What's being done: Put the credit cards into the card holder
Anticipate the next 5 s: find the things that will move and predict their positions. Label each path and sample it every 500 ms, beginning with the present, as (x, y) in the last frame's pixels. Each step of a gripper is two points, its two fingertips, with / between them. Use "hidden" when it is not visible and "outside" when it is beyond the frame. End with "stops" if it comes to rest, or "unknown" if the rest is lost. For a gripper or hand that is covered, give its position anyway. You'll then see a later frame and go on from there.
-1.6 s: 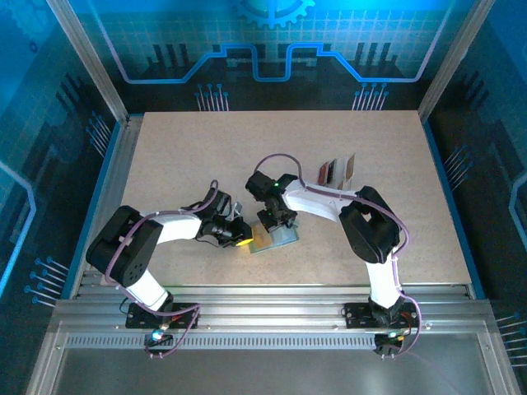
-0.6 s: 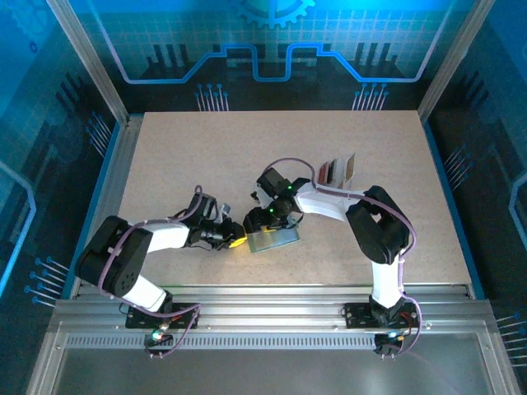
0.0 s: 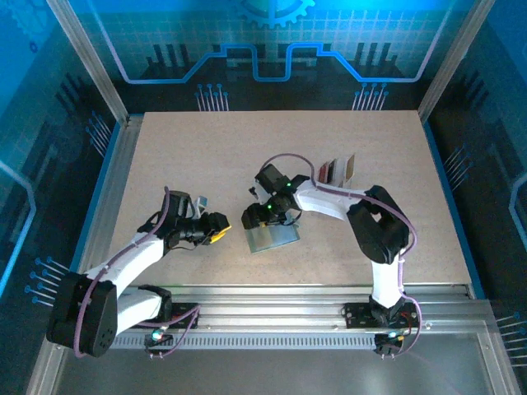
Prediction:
gold credit card: (339, 194) (339, 194) (339, 194) (339, 194) (340, 193) (324, 192) (288, 197) (275, 208) (272, 214) (271, 219) (271, 220)
robot's left gripper: (224, 231)/(230, 225) (240, 228)/(247, 224) (244, 230)/(251, 225) (244, 230)/(251, 225) (244, 230)/(251, 225) (241, 232)/(250, 227) (242, 234)/(252, 230) (243, 231)/(254, 228) (243, 232)/(253, 231) stops
robot's right gripper: (247, 226)/(262, 224) (328, 179)/(343, 181) (333, 193)/(347, 193) (336, 195)/(342, 195) (340, 192)/(340, 192) (333, 184)/(333, 184) (290, 199)/(290, 199) (278, 209)/(278, 209) (279, 217)/(279, 217) (275, 219)/(275, 219) (275, 219)/(275, 219)

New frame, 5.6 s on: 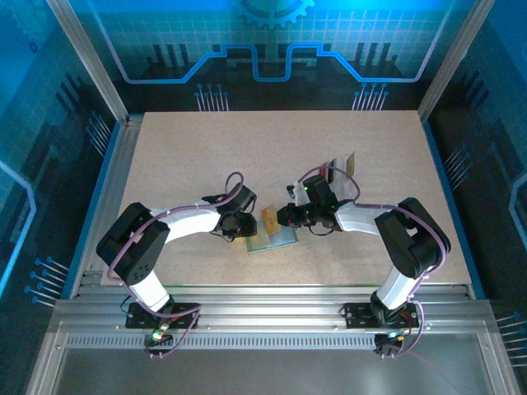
gold credit card: (271, 221) (272, 223) (272, 226) (273, 230) (273, 233) (273, 235) (273, 235) (273, 235) (272, 237) (274, 239) (274, 242)
robot's right gripper: (276, 219)/(276, 219) (275, 221)/(275, 221) (278, 225)/(278, 225) (278, 231)/(278, 231) (279, 235)/(279, 235) (279, 238)/(279, 238) (277, 237)/(277, 237) (279, 238)/(279, 238) (279, 239)/(279, 239) (283, 242)/(283, 242) (282, 243)/(282, 243)

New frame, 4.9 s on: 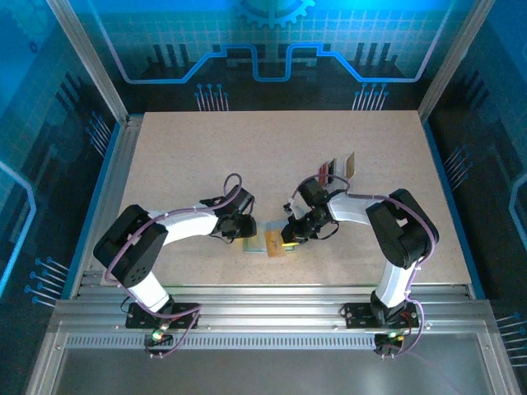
gold credit card: (275, 243) (272, 239) (270, 236) (265, 237) (260, 237) (258, 238) stops
robot's left gripper: (243, 233)/(252, 232) (243, 233)/(251, 232) (243, 233)/(251, 232) (243, 233)/(251, 232) (243, 233)/(251, 232) (240, 236)/(247, 234) (245, 237)/(245, 237) stops
robot's right gripper: (283, 243)/(283, 243) (279, 239)/(279, 239) (278, 236)/(278, 236) (275, 236)/(275, 236) (268, 239)/(268, 239) (267, 239)/(267, 239) (266, 238)/(266, 238) (264, 238)/(264, 238) (261, 239)/(262, 239) (270, 234)/(274, 233) (275, 227)/(282, 225)

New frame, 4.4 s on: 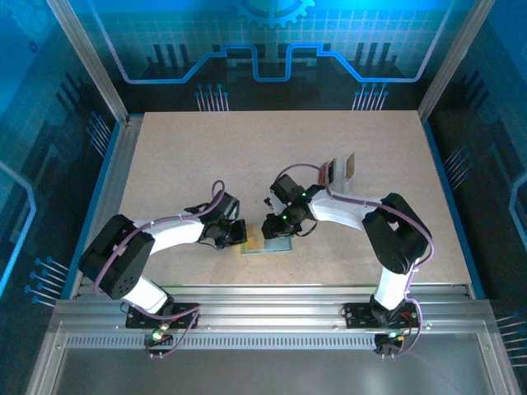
robot's right gripper: (266, 237)/(272, 236) (275, 227)/(281, 225) (275, 230)/(282, 228) (278, 229)/(278, 229) (274, 227)/(274, 227) (250, 228)/(258, 225) (246, 228)/(257, 227) (258, 239)/(272, 238) (263, 247)/(276, 247) (262, 238)/(271, 239) (271, 233)/(271, 233)

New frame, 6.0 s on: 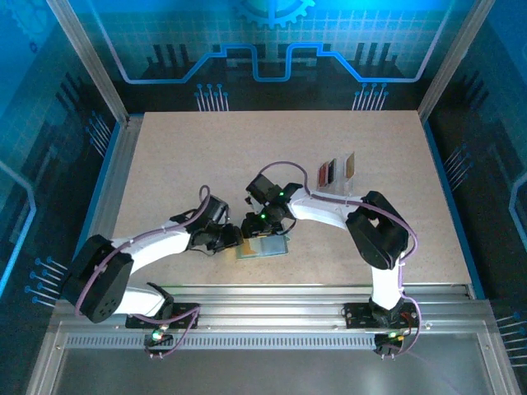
robot's left gripper: (234, 243)/(241, 241) (221, 238)/(230, 234) (228, 239)/(238, 235) (236, 236)/(245, 233) (237, 234)/(247, 230) (237, 234)/(247, 230) (237, 233)/(247, 230) (237, 233)/(247, 230) (237, 233)/(247, 230) (238, 232)/(247, 229) (243, 224)/(250, 222)
robot's right gripper: (247, 236)/(256, 235) (240, 234)/(252, 233) (308, 171)/(327, 172) (344, 165)/(363, 165) (351, 164)/(368, 163) (354, 164)/(368, 162) (357, 161)/(367, 160) (356, 161)/(370, 161) (354, 162)/(368, 162) (358, 161)/(370, 161) (359, 159)/(370, 159)

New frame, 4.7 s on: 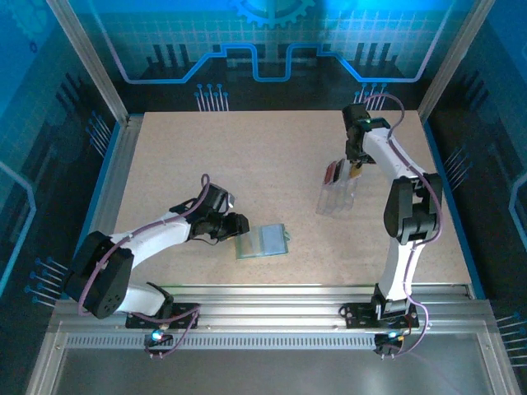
robot's left gripper: (238, 232)/(247, 229) (264, 207)/(268, 206) (325, 196)/(327, 196) (330, 199)/(330, 199) stops

